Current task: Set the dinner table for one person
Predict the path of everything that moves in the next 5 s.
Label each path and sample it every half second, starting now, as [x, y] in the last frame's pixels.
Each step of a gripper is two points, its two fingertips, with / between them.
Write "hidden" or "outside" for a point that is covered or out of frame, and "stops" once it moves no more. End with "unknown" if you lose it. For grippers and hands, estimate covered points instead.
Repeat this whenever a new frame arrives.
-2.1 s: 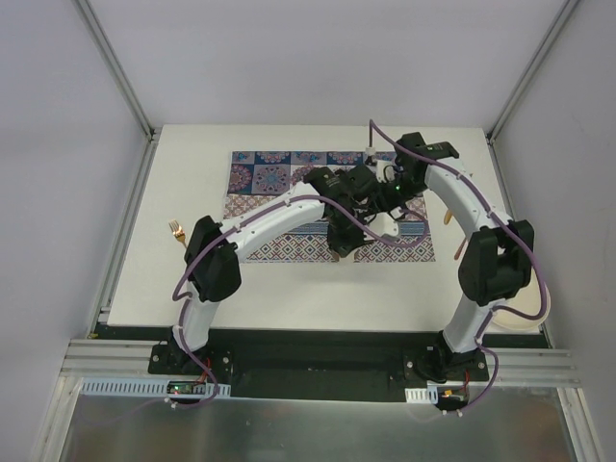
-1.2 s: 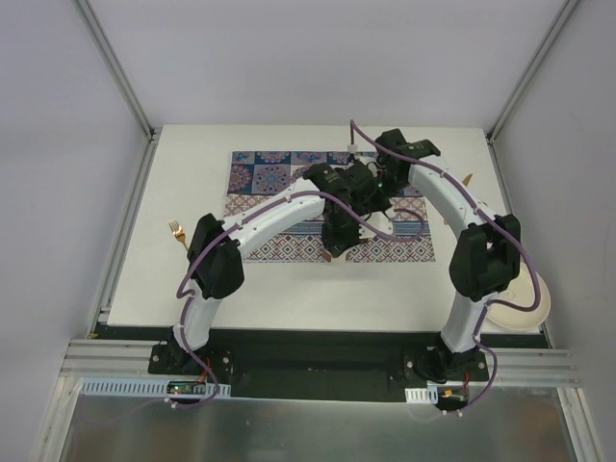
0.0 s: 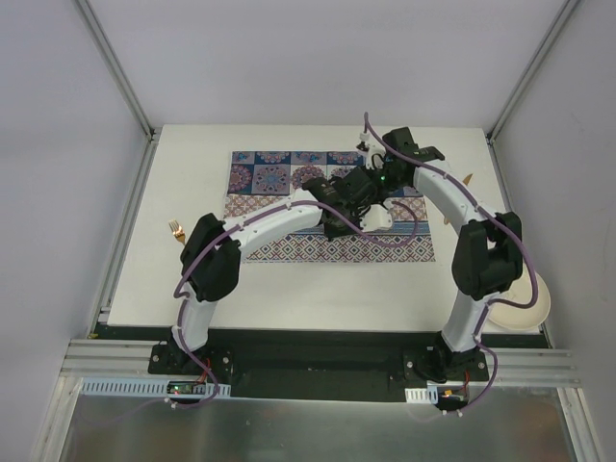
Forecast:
white and brown metal cup: hidden hidden hidden [331, 242] [328, 242] [325, 242] [325, 242] [323, 241] [322, 241] [318, 241] hidden
robot's left gripper: [336, 231]/[336, 232] [336, 231]/[336, 232] [328, 244]/[328, 246] [329, 247]/[329, 249] [323, 245]/[324, 247] [323, 248]/[323, 249] [324, 247]/[324, 248] [322, 245]/[322, 245] [320, 243]/[321, 244] [318, 240]/[318, 241] [315, 230]/[315, 231]
robot's right gripper: [346, 214]/[353, 214] [346, 214]/[353, 215] [341, 228]/[348, 228] [343, 231]/[349, 231] [338, 228]/[344, 228] [339, 230]/[345, 230] [339, 229]/[342, 229] [339, 228]/[342, 228] [338, 227]/[342, 227] [337, 227]/[342, 227] [334, 218]/[340, 218]

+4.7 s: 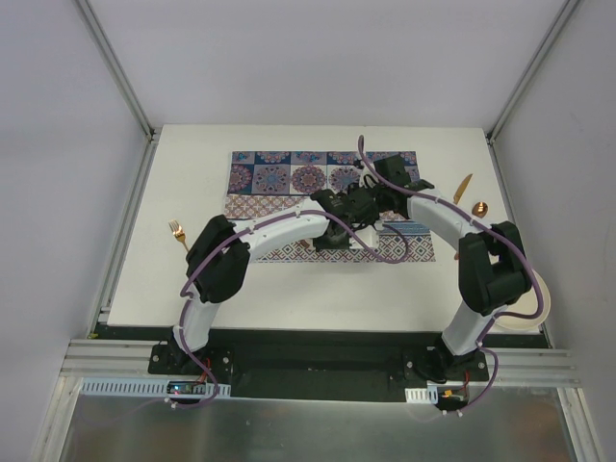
white and brown metal cup: [315, 238] hidden hidden hidden [337, 230] [344, 240] [345, 244] [337, 250] [333, 252] [339, 243] [371, 196]
robot's left gripper: [317, 239]/[317, 240] [331, 215]/[331, 215] [324, 149]/[325, 150] [321, 224]/[321, 225] [334, 232]/[334, 233] [340, 244]/[340, 244] [344, 245]/[344, 246] [344, 252]/[344, 253] [350, 249]/[350, 250] [346, 212]/[354, 244] [296, 158]/[329, 187]
robot's right gripper: [336, 226]/[341, 226] [349, 204]/[355, 205] [369, 215]/[376, 218] [370, 199]/[379, 203] [356, 210]/[366, 214] [352, 209]/[362, 213] [342, 219]/[353, 222] [347, 237]/[352, 239] [349, 241]/[349, 241] [351, 240]/[351, 240] [383, 187]/[383, 187]

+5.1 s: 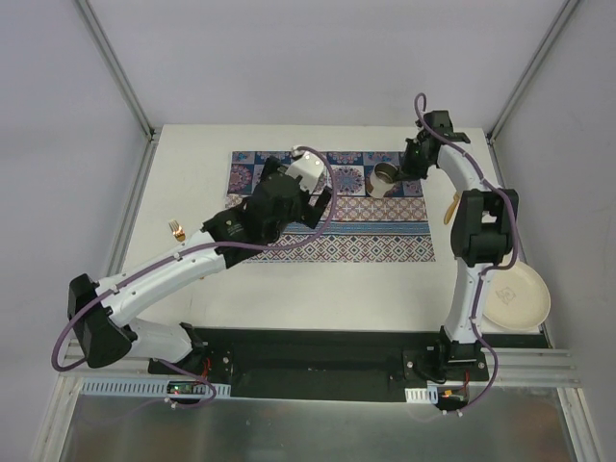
white and brown metal cup: [382, 180] [395, 155] [392, 155] [389, 155] [381, 156] [382, 156] [389, 157] stops
robot's left gripper: [283, 178]/[318, 199] [265, 209]/[301, 223] [264, 209]/[300, 222] [267, 212]/[301, 227] [268, 214]/[302, 228] stops
robot's right gripper: [395, 178]/[395, 179] [414, 144]/[415, 144] [410, 155]/[410, 155] [402, 155]/[402, 155] [395, 155]/[395, 155] [397, 156]/[397, 156] [403, 156]/[403, 156] [403, 156]/[404, 156] [402, 156]/[402, 156] [399, 155]/[405, 157] [395, 149]/[409, 154]

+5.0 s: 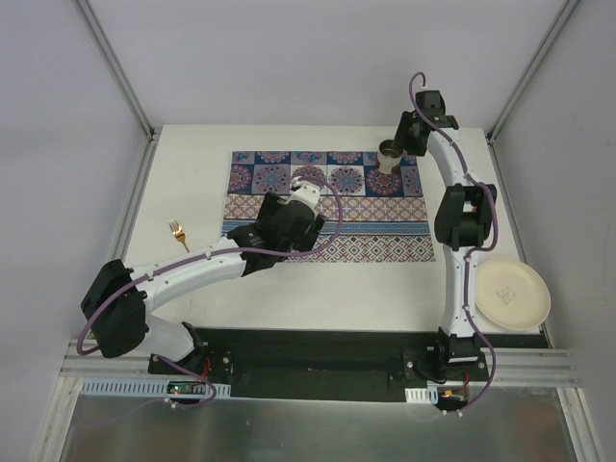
cream plate: [512, 294] [512, 294] [512, 294] [512, 294] [512, 294] [512, 294] [512, 294] [513, 293] [515, 293] [511, 298] [488, 271]
robot's left gripper: [271, 216]/[304, 232] [271, 202]/[306, 214] [295, 170]/[331, 183] [363, 182]/[387, 204] [397, 242]/[411, 255] [388, 210]/[406, 233] [360, 183]/[383, 211] [349, 174]/[374, 204] [346, 178]/[371, 208] [345, 180]/[370, 210] [345, 194]/[368, 221]
robot's right gripper: [395, 148]/[409, 153] [417, 166]/[432, 172] [447, 254]/[460, 262] [480, 277]/[490, 286] [521, 259]/[532, 269] [480, 275]/[491, 283] [471, 282]/[481, 289] [467, 281]/[478, 287] [477, 280]/[484, 284] [485, 282]/[485, 282] [465, 243]/[466, 243]

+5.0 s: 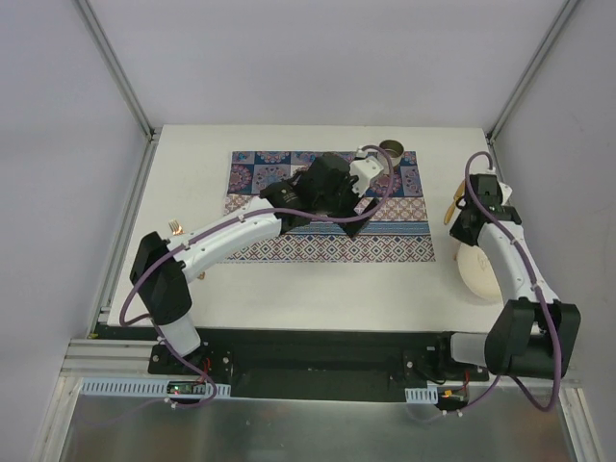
cream plate: [486, 269] [445, 228] [402, 198] [366, 179] [351, 190] [335, 199] [328, 197] [329, 191] [331, 182] [332, 173] [332, 170]
robot's left gripper: [343, 197]/[367, 223] [341, 218]/[365, 240] [332, 227]/[360, 240] [316, 187]/[348, 203] [258, 158]/[293, 166] [265, 156]/[292, 163] [289, 168]/[307, 177] [297, 158]/[298, 152] [298, 159]/[296, 154] [297, 153]/[294, 152] [303, 159]/[300, 161]
robot's right gripper: [463, 238]/[463, 238] [421, 209]/[421, 209] [390, 176]/[390, 176] [364, 161]/[364, 161] [359, 181]/[359, 181] [350, 184]/[350, 184] [346, 173]/[346, 173] [350, 173]/[350, 173] [350, 169]/[350, 169] [352, 156]/[352, 156] [350, 152]/[350, 152]

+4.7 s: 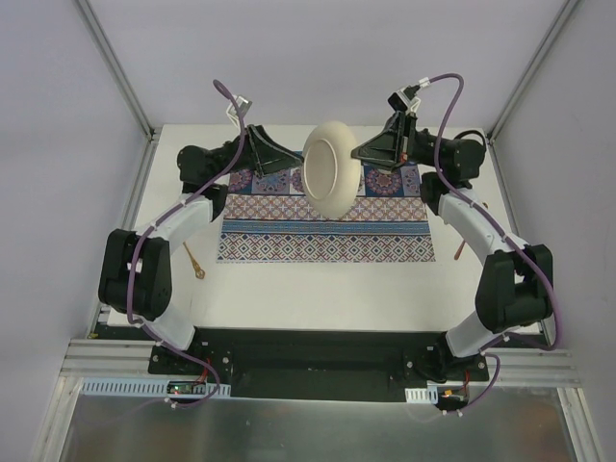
cream plate: [331, 170] [332, 169] [332, 168] [331, 163] [328, 164] [320, 180] [323, 213] [325, 268] [330, 280] stops
robot's left gripper: [303, 156]/[299, 158] [304, 162]/[301, 164] [309, 164]/[306, 166] [308, 165]/[306, 165] [307, 168]/[306, 168] [306, 168]/[306, 169] [305, 167]/[304, 167] [304, 187]/[304, 187] [300, 228]/[300, 228] [295, 217]/[303, 219] [278, 235]/[293, 237]
robot's right gripper: [350, 152]/[350, 152] [354, 153]/[354, 153] [353, 157]/[353, 157] [349, 145]/[349, 145] [350, 133]/[350, 133] [333, 145]/[333, 145] [332, 145]/[332, 145] [332, 166]/[332, 166] [359, 209]/[358, 215] [356, 192]/[354, 200] [337, 127]/[330, 140]

